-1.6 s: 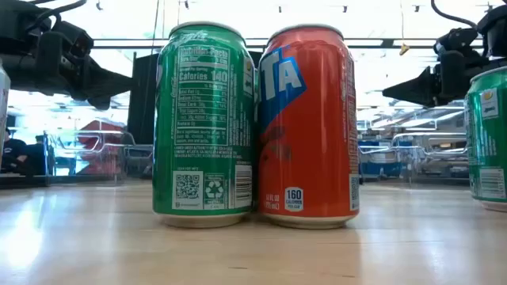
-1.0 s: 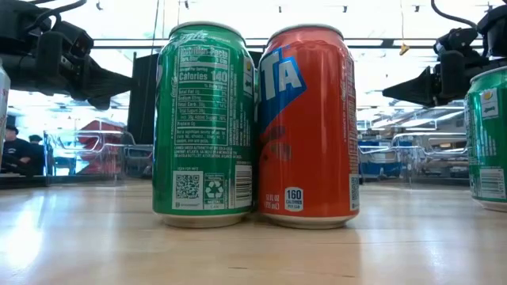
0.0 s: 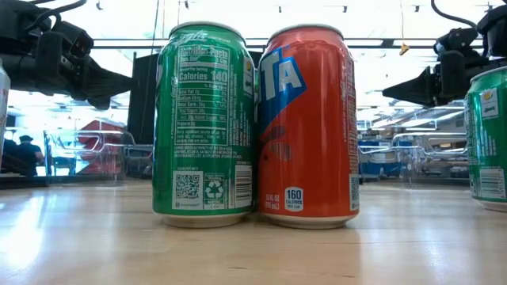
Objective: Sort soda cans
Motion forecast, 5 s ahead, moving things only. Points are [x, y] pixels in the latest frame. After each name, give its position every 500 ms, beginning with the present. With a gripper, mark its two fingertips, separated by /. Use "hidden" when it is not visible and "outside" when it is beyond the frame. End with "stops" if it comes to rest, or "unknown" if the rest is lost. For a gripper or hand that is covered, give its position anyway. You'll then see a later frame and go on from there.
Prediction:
robot's right gripper: [383, 95]/[383, 95] [383, 95]/[383, 95] [383, 95]/[383, 95] [383, 94]/[383, 94] [383, 71]/[383, 72] [373, 64]/[371, 69] [347, 40]/[338, 63] [318, 24]/[302, 62] [308, 78]/[294, 105] [300, 94]/[294, 117] [316, 57]/[324, 76]

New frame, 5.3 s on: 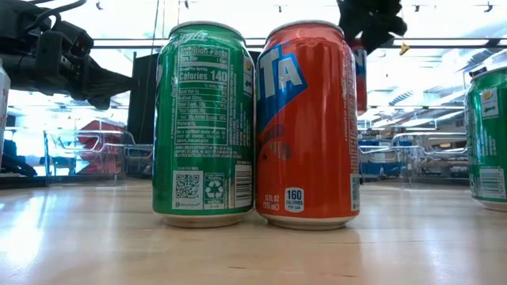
red Fanta can: [348, 78] [379, 93] [387, 114] [388, 132] hidden hidden [356, 158] stops
clear plastic bin: [417, 160] [417, 160] [417, 160] [416, 160] [393, 160] [369, 160] stops
robot's right gripper: [336, 55]/[352, 62] [364, 81]/[385, 77] [369, 107]/[390, 100] [370, 125]/[390, 118] [347, 136]/[367, 135] [337, 132]/[357, 132] [342, 146]/[363, 146] [342, 148]/[362, 148] [340, 151]/[368, 149] [340, 125]/[363, 120] [315, 55]/[324, 79]

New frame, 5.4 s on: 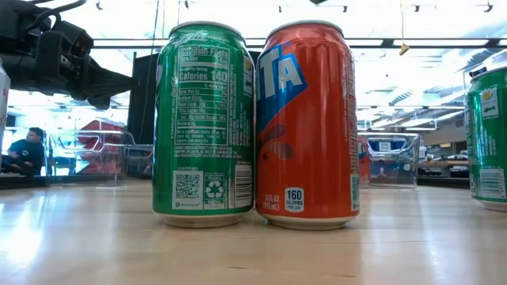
red Fanta can: [307, 126] [307, 126] [307, 126] [307, 88] [320, 44] [359, 66] [369, 121] [374, 154] [375, 160] stops
robot's right gripper: outside outside/[301, 49] [296, 28]/[292, 85] [300, 63]/[299, 99] outside/[324, 29] [350, 48]/[369, 52] [354, 108]/[375, 109] [360, 138]/[382, 139] [363, 145]/[386, 147] [357, 138]/[384, 139] [329, 77]/[346, 91]

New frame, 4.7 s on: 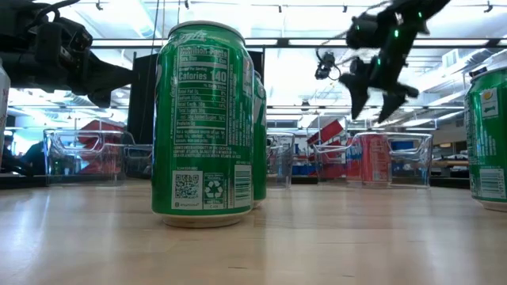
green Sprite can: [504, 139] [504, 139] [504, 139] [504, 139] [504, 139] [505, 138] [482, 126] [358, 77] [284, 90] [276, 128] [287, 137]
robot's left gripper: [138, 76]/[138, 76] [138, 77]/[137, 77] [137, 81]/[137, 81] [137, 83]/[137, 83] [137, 83]/[137, 83] [137, 83]/[137, 83] [137, 83]/[137, 83] [137, 85]/[137, 85] [141, 94]/[141, 93] [141, 97]/[141, 97] [141, 99]/[141, 99]
robot's right gripper: [352, 118]/[376, 122] [309, 46]/[320, 70] outside/[284, 47] [411, 72]/[409, 98] [489, 77]/[474, 102] outside/[497, 107] outside/[492, 118] [344, 45]/[351, 66] [274, 75]/[283, 82] [272, 120]/[280, 121] [284, 123]/[290, 124]

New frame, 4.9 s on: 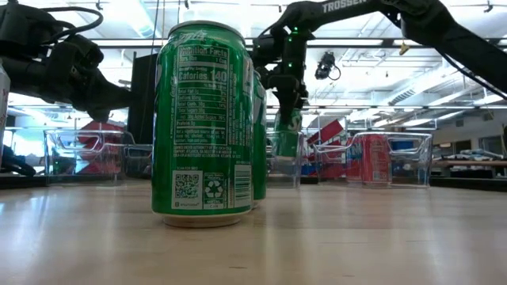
green Sprite can: [287, 136] [289, 141] [291, 158] stops
clear plastic bin: [267, 160] [270, 160] [272, 160] [278, 160] [284, 160] stops
robot's right gripper: [285, 123]/[291, 124] [288, 128]/[293, 128] [289, 150]/[294, 148] [288, 149]/[294, 144] [278, 110]/[282, 109] [256, 53]/[256, 70] [239, 11]/[236, 47] [241, 57]/[234, 90] [265, 25]/[257, 68] outside/[404, 37] outside/[494, 53]

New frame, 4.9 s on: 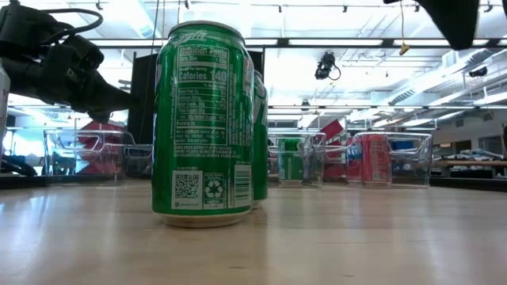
green Sprite can: hidden hidden hidden hidden hidden hidden [305, 85] [312, 107] [318, 134] [314, 149] [311, 159]
clear plastic bin: [288, 160] [288, 160] [288, 160] [288, 160] [288, 160] [288, 160] [288, 160] [297, 160] [307, 160] stops
robot's right gripper: outside/[482, 46] outside outside outside outside [472, 51]/[439, 75] [322, 62]/[323, 69] [306, 102]/[309, 103] [321, 118]/[321, 121] [315, 138]/[319, 137] [311, 147]/[315, 145]

